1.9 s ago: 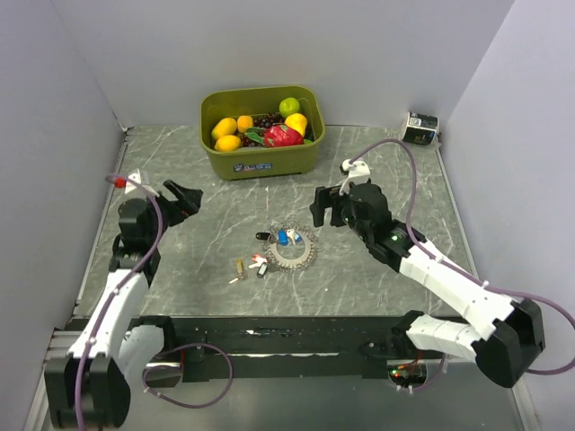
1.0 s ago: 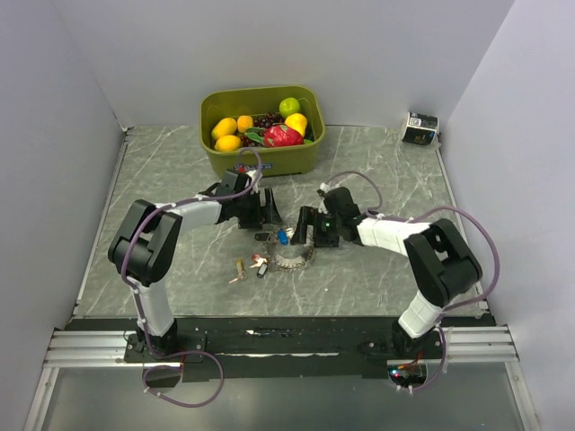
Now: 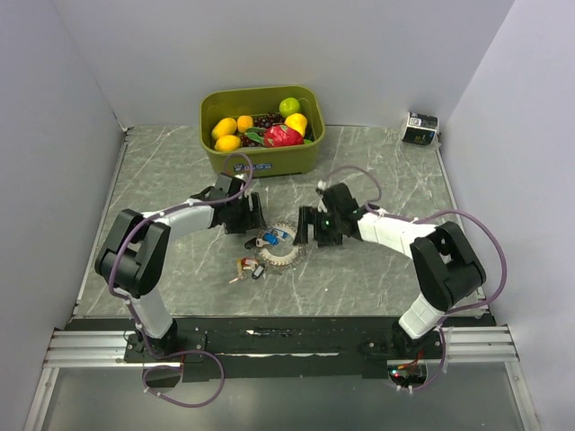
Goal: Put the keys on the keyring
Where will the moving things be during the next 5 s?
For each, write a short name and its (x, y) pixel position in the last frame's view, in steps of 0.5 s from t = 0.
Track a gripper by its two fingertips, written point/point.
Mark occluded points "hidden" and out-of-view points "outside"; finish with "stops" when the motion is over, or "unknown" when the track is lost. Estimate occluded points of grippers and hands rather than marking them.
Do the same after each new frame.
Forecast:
metal keyring disc with tagged keys: (279, 246) (279, 245) (286, 240) (289, 239) (289, 240) (289, 241) (290, 241) (295, 247) (298, 250) stops
robot's left gripper: (245, 232)/(265, 228) (250, 242)/(263, 239) (257, 240)/(261, 240) (240, 239)/(265, 237) (256, 223)/(282, 224) (293, 240)/(314, 244) (305, 249)/(323, 252) (304, 248)/(326, 252) (279, 235)/(301, 235) (266, 241)/(286, 238) (271, 247)/(284, 245)
robot's right gripper: (294, 243)/(317, 244) (294, 250)/(301, 251) (303, 240)/(306, 241) (301, 234)/(325, 235) (309, 230)/(334, 231) (326, 233)/(351, 238) (326, 233)/(350, 238) (325, 235)/(349, 239) (316, 239)/(340, 242) (311, 243)/(334, 245) (307, 245)/(329, 247)

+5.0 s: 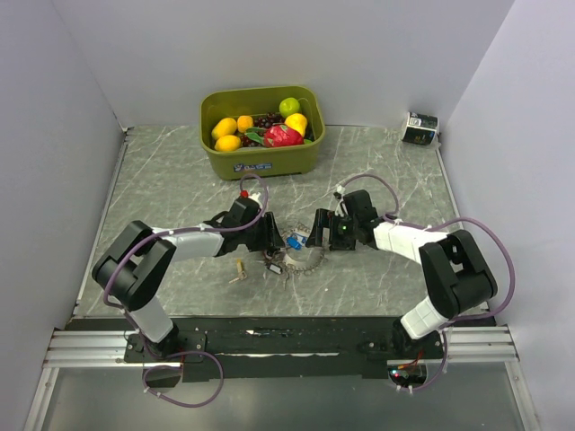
metal keyring disc with tagged keys: (299, 250) (299, 250) (296, 252) (297, 257) (298, 258) (299, 258) (301, 259) (303, 257) (305, 258) (309, 262) (308, 262)
robot's left gripper: (271, 247)/(284, 245) (269, 247)/(280, 246) (269, 247)/(279, 246) (279, 234)/(284, 234) (273, 235)/(284, 234) (270, 240)/(281, 239) (280, 245)/(285, 245) (285, 241)/(288, 241) (281, 249)/(283, 249) (274, 253)/(289, 253) (280, 244)/(297, 246)
robot's right gripper: (307, 245)/(329, 247) (306, 246)/(327, 248) (317, 256)/(319, 257) (318, 269)/(319, 269) (316, 257)/(334, 259) (315, 249)/(331, 251) (320, 262)/(324, 262) (321, 261)/(322, 261) (321, 243)/(321, 243) (318, 240)/(330, 241) (329, 257)/(341, 258)

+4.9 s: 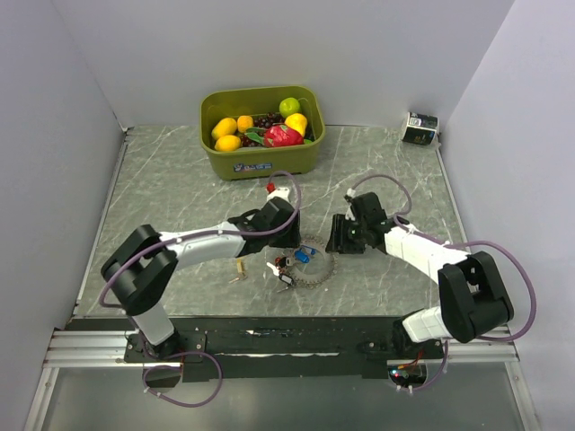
metal keyring disc with tagged keys: (308, 262) (308, 262) (306, 262) (305, 262) (305, 262) (305, 262) (304, 262) (303, 259) (299, 249) (291, 231) (293, 243)
robot's left gripper: (281, 238)/(299, 240) (284, 251)/(295, 252) (277, 259)/(286, 259) (267, 244)/(287, 243) (268, 246)/(281, 243) (268, 249)/(281, 245) (267, 249)/(281, 245) (263, 244)/(276, 241) (249, 223)/(266, 223) (256, 216)/(272, 226) (264, 211)/(277, 224)
robot's right gripper: (327, 250)/(339, 251) (332, 268)/(335, 269) (327, 254)/(337, 255) (321, 243)/(341, 243) (296, 235)/(305, 235) (290, 237)/(296, 236) (291, 241)/(293, 241) (294, 241)/(294, 241) (295, 222)/(295, 222) (296, 217)/(296, 217) (291, 227)/(291, 227)

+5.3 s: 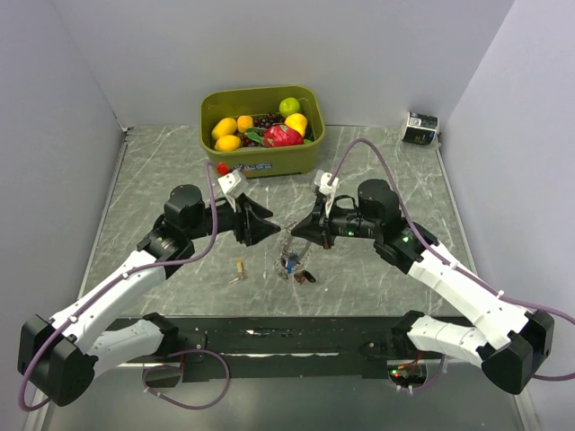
metal keyring disc with tagged keys: (295, 251) (283, 256) (286, 258) (291, 257) (289, 254) (283, 257) (287, 258) (287, 259) (286, 254) stops
robot's left gripper: (272, 214)/(280, 228) (277, 232)/(278, 243) (279, 244)/(277, 256) (281, 248)/(278, 261) (282, 244)/(281, 255) (284, 240)/(283, 251) (285, 242)/(285, 246) (287, 246)/(287, 246) (286, 238)/(286, 238) (283, 241)/(283, 241) (281, 231)/(281, 231)
robot's right gripper: (291, 231)/(291, 231) (288, 244)/(288, 244) (290, 244)/(290, 244) (288, 244)/(288, 244) (288, 243)/(288, 243) (288, 245)/(288, 245) (287, 246)/(287, 246) (287, 247)/(287, 247) (288, 250)/(289, 231) (307, 228)/(316, 199) (303, 229)/(311, 202)

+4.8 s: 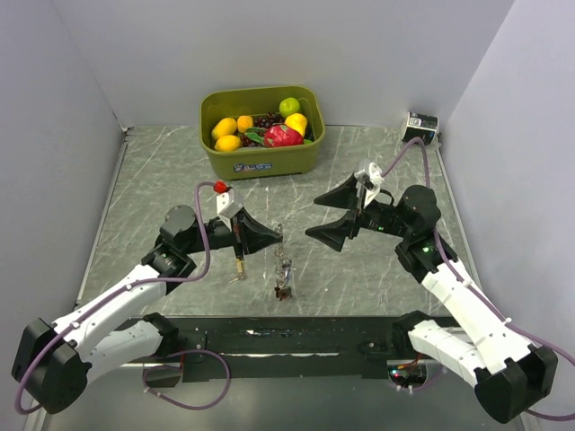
metal keyring disc with tagged keys: (281, 259) (282, 247) (280, 251) (285, 261) (290, 262) (289, 258) (286, 258) (286, 258) (290, 258) (292, 263) (293, 267)
robot's left gripper: (281, 237)/(281, 237) (281, 225)/(281, 225) (277, 243)/(277, 243) (280, 248)/(280, 248) (288, 244)/(288, 244) (288, 240)/(288, 240) (288, 242)/(288, 242) (288, 242)/(288, 242) (288, 243)/(288, 243) (266, 201)/(277, 232) (288, 234)/(291, 256)
robot's right gripper: (306, 229)/(314, 200) (302, 230)/(309, 204) (301, 235)/(305, 208) (292, 245)/(291, 228) (294, 243)/(293, 233) (294, 246)/(294, 233) (292, 244)/(294, 232) (290, 241)/(290, 241) (290, 243)/(290, 243) (294, 248)/(294, 248) (296, 252)/(296, 252)

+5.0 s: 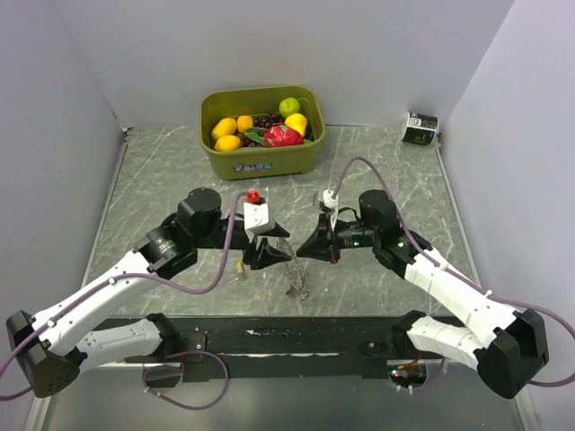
metal keyring disc with tagged keys: (293, 268) (295, 272) (296, 273) (295, 271) (296, 270) (288, 265) (281, 267) (272, 245) (261, 222) (223, 213) (201, 210)
robot's left gripper: (289, 235)/(291, 257) (297, 245)/(297, 262) (296, 249)/(296, 259) (294, 250)/(295, 258) (295, 255)/(295, 255) (289, 253)/(289, 253) (279, 253)/(279, 253) (273, 236)/(273, 236) (264, 207)/(264, 207) (209, 188)/(209, 188) (190, 195)/(190, 195)
robot's right gripper: (296, 253)/(296, 253) (296, 255)/(296, 255) (296, 255)/(296, 255) (296, 255)/(296, 255) (297, 254)/(297, 254) (298, 256)/(303, 234) (301, 247)/(314, 218) (302, 233)/(318, 210) (298, 235)/(316, 217) (288, 247)/(303, 232) (258, 269)/(271, 253)

